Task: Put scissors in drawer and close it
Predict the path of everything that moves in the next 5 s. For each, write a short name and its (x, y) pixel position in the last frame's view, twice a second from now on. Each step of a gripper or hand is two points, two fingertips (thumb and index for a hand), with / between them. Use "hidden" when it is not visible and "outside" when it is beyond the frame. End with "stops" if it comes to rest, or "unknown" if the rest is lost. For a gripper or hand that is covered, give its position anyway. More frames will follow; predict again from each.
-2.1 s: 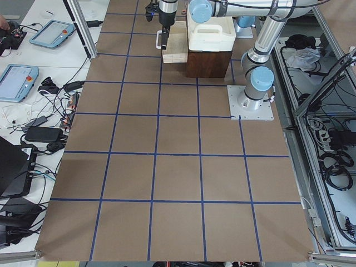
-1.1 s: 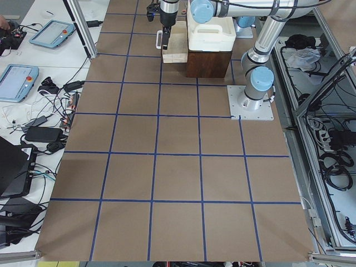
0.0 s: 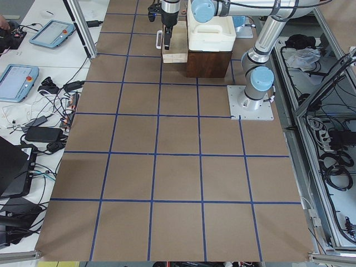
robot's right gripper: outside outside outside outside (195, 1)/outside (195, 3)/(185, 2) (195, 4)/(185, 3) (194, 5)/(186, 5) (192, 5)/(189, 5) (191, 4)/(188, 4) (195, 4)/(186, 3)

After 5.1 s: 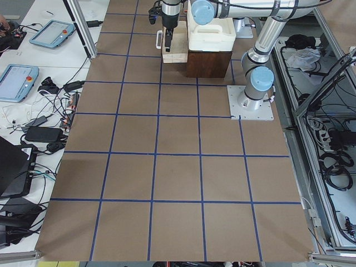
orange-handled scissors: (181, 11) (181, 11) (181, 10) (181, 8) (181, 3) hidden hidden hidden hidden hidden (172, 36)
robot's right gripper: (195, 3)/(185, 3) (193, 4)/(187, 4) (192, 5)/(188, 4) (190, 2)/(187, 2) outside outside outside outside (173, 12)/(169, 12) (172, 29)/(168, 29) (172, 35)/(168, 35)

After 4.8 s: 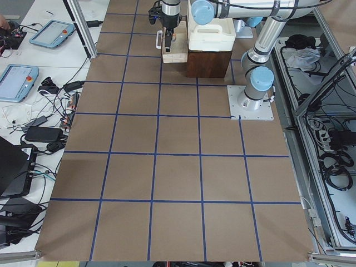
orange-handled scissors: (172, 34) (172, 38) (172, 41) (172, 43) (172, 45) stops
robot's left gripper: (168, 52)/(170, 41) (168, 52)/(170, 41) (168, 52)/(170, 41) (167, 53)/(169, 42) (167, 54)/(169, 43) (167, 54)/(169, 42) (168, 54)/(169, 43) (167, 54)/(169, 43) (165, 55)/(167, 44) (161, 55)/(163, 44) (152, 52)/(153, 41)
robot's right gripper: (172, 33)/(168, 33) (173, 36)/(169, 36) (174, 38)/(170, 38) (175, 40)/(170, 40) (177, 40)/(169, 40) (179, 37)/(166, 38) (178, 30)/(164, 29) (175, 15)/(162, 10) outside outside outside

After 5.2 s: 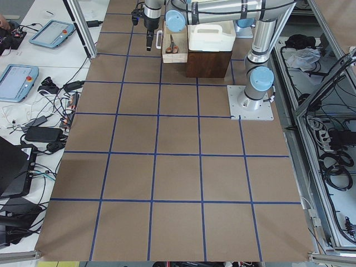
orange-handled scissors: (172, 46) (172, 46) (172, 46) (172, 46) (172, 46) (173, 46) (175, 46) (176, 46) (178, 46) stops
wooden drawer with white handle: (175, 42) (175, 42) (175, 42) (175, 42) (175, 42) (176, 42) (177, 42) (179, 42) (181, 42) (183, 42) (184, 42)
human hand: (6, 29)/(9, 28) (6, 29)/(9, 28) (6, 29)/(9, 28) (6, 29)/(9, 28) (6, 29)/(9, 28) (6, 29)/(10, 28) (6, 29)/(10, 28) (7, 29)/(11, 28) (9, 27)/(14, 26) (14, 25)/(19, 23) (15, 24)/(21, 22)
robot's left gripper: (149, 51)/(150, 41) (147, 52)/(148, 42) (147, 55)/(148, 45) (151, 56)/(152, 47) (154, 55)/(154, 46) (155, 54)/(155, 45) (157, 53)/(157, 44) (160, 52)/(159, 43) (163, 52)/(162, 43) stops

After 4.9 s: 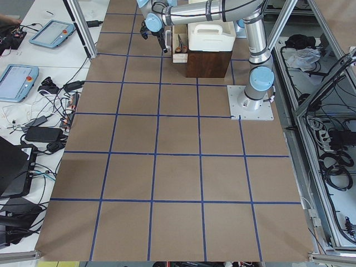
orange-handled scissors: (181, 46) (181, 46) (181, 46) (183, 46) (186, 46) (188, 46) hidden hidden hidden hidden hidden
wooden drawer with white handle: (184, 42) (184, 42) (184, 42) (186, 42) (189, 42) (191, 42) (193, 42) (195, 42) (197, 42) stops
robot's left gripper: (166, 53)/(164, 44) (165, 53)/(162, 44) (168, 52)/(165, 44) (171, 52)/(167, 44) (174, 51)/(170, 44) (177, 51)/(173, 44) (179, 51)/(175, 45) (182, 51)/(177, 46) (183, 51)/(178, 46) stops

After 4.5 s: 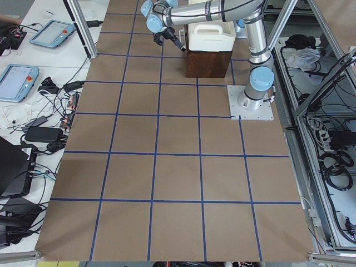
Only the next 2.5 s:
robot's left gripper: (185, 51)/(180, 46) (185, 50)/(180, 45) (175, 52)/(171, 46) (152, 51)/(152, 42) (142, 48)/(144, 37) (147, 48)/(149, 38)

